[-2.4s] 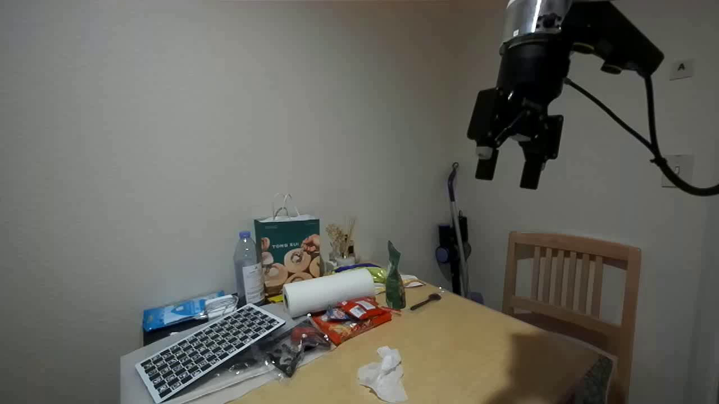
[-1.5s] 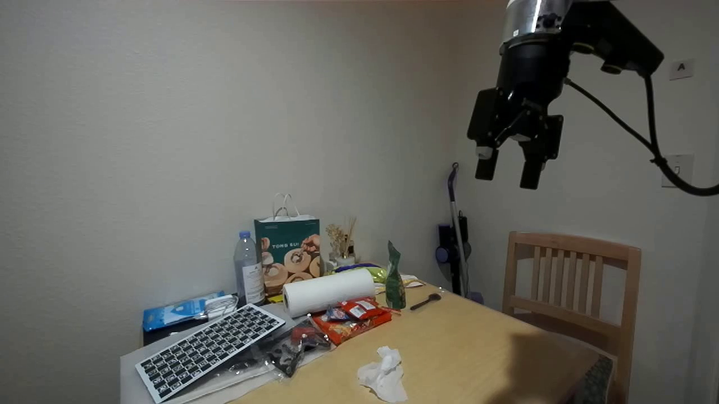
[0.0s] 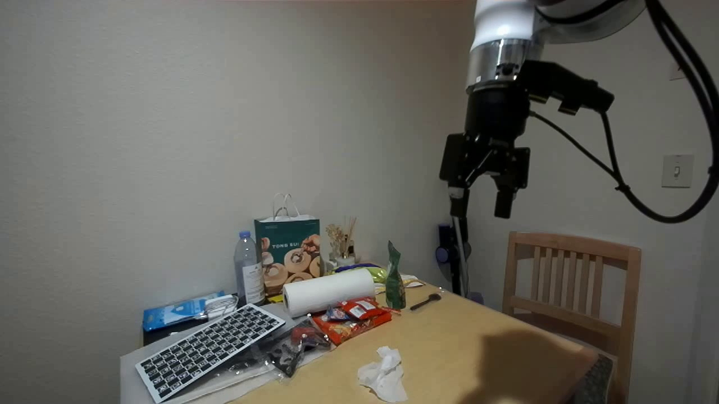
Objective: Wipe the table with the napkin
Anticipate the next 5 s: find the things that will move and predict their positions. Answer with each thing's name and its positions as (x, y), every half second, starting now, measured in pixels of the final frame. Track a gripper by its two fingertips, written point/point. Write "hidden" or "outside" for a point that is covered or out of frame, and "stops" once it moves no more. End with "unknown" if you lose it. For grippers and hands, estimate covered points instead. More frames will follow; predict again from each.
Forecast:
gripper: (501, 218)/(460, 218) (494, 236)/(455, 243) (462, 263)/(422, 269) (462, 302)/(422, 317) (457, 315)/(417, 331) (437, 348)/(398, 368) (418, 345)/(378, 360) (418, 346)/(377, 360) (409, 352)/(368, 362) (410, 355)/(370, 366) (404, 359)/(365, 369)

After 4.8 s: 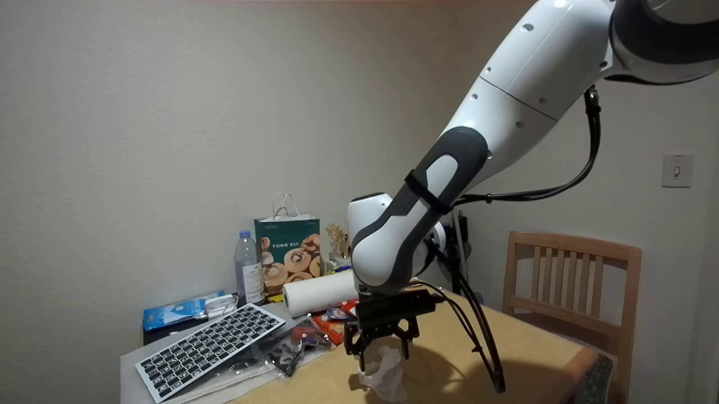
gripper: (404, 356)/(365, 367) (405, 361)/(377, 367) (405, 361)/(383, 364) (409, 358)/(374, 360) (401, 365)/(371, 362) (389, 362)/(378, 360) (411, 374)/(410, 374) (419, 379)/(417, 379) (403, 371)/(383, 372) (410, 353)/(375, 352) (412, 367)/(376, 366)

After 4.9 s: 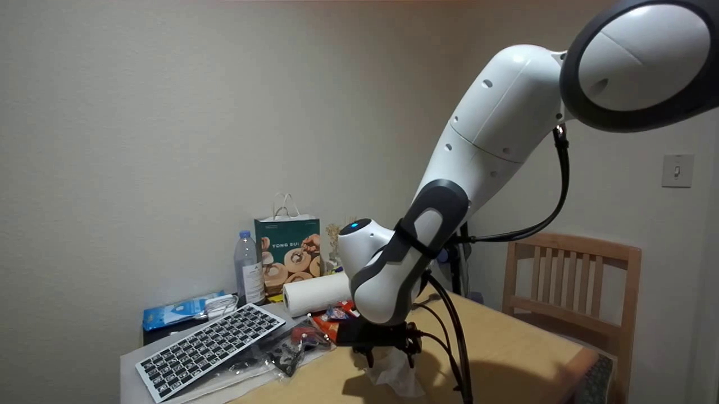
crumpled white napkin: (394, 371) (394, 374) (386, 373) (384, 375) (418, 345) (442, 334) (466, 323) (468, 324) (479, 334) (470, 339) (457, 345)
gripper: (411, 363)/(374, 363) (410, 374)/(385, 371) (390, 374)/(384, 374) (381, 378)/(380, 378) (417, 346)/(416, 346) (430, 338)/(429, 338) (461, 325)/(461, 325) (466, 322)/(466, 322) (476, 337)/(475, 337) (478, 339)/(477, 339) (451, 346)/(451, 346)

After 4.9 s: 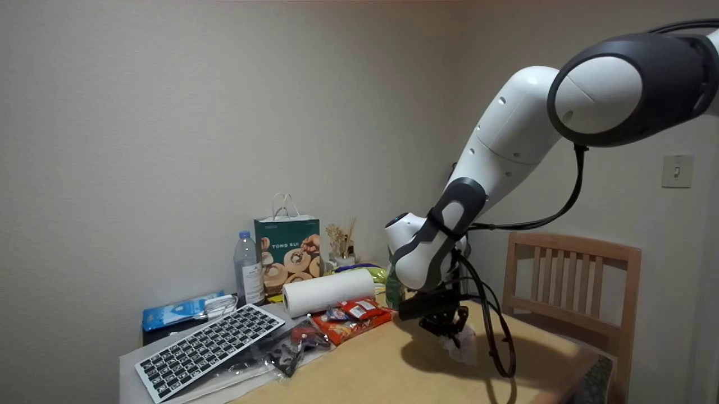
crumpled white napkin: (461, 342) (445, 352) (430, 361) (427, 364) (405, 379) (393, 384) (372, 398) (387, 387) (415, 366) (422, 360) (441, 347)
gripper: (457, 344)/(457, 344) (448, 348)/(447, 348) (427, 359)/(426, 359) (428, 357)/(428, 357) (393, 377)/(393, 378) (390, 379)/(390, 380) (363, 403)/(363, 403) (386, 377)/(385, 377) (409, 362)/(408, 362) (424, 353)/(424, 353) (455, 339)/(454, 339)

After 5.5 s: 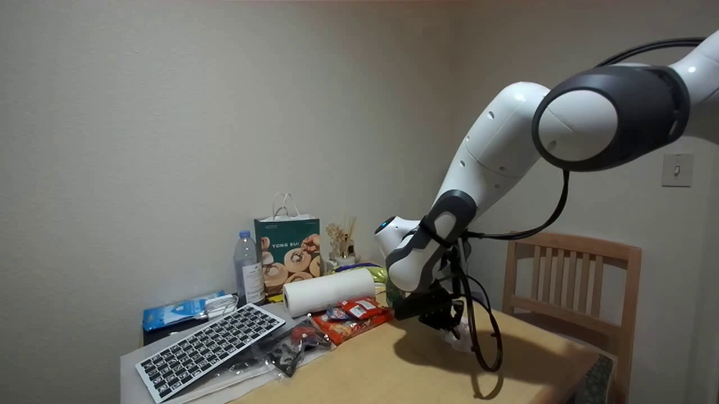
crumpled white napkin: (458, 336) (473, 324) (481, 320) (514, 323) (502, 321) (489, 318) (477, 324) (472, 335) (460, 338) (449, 346) (437, 355)
gripper: (457, 335)/(457, 335) (469, 326)/(468, 327) (475, 317)/(474, 318) (513, 321)/(513, 321) (503, 324)/(503, 324) (480, 322)/(480, 321) (479, 328)/(478, 328) (470, 334)/(469, 334) (462, 340)/(462, 340) (451, 347)/(451, 347) (435, 354)/(435, 354)

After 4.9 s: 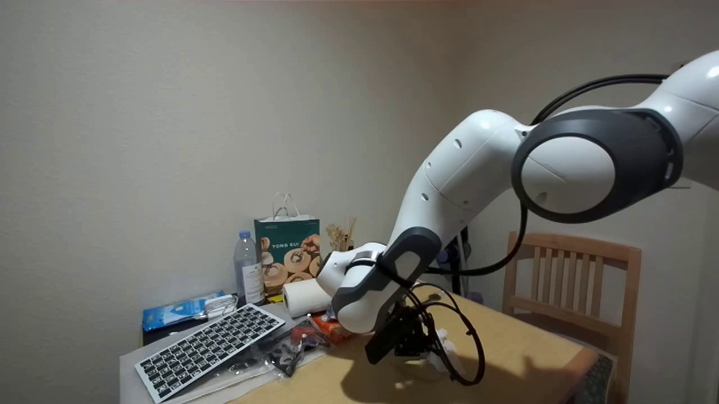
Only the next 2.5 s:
crumpled white napkin: (440, 352) (416, 369) (405, 379) (380, 396) (377, 391) (376, 388)
gripper: (440, 352)/(439, 352) (416, 364)/(416, 365) (402, 371)/(402, 371) (385, 379)/(381, 385) (385, 357)/(371, 381) (371, 348)/(340, 377)

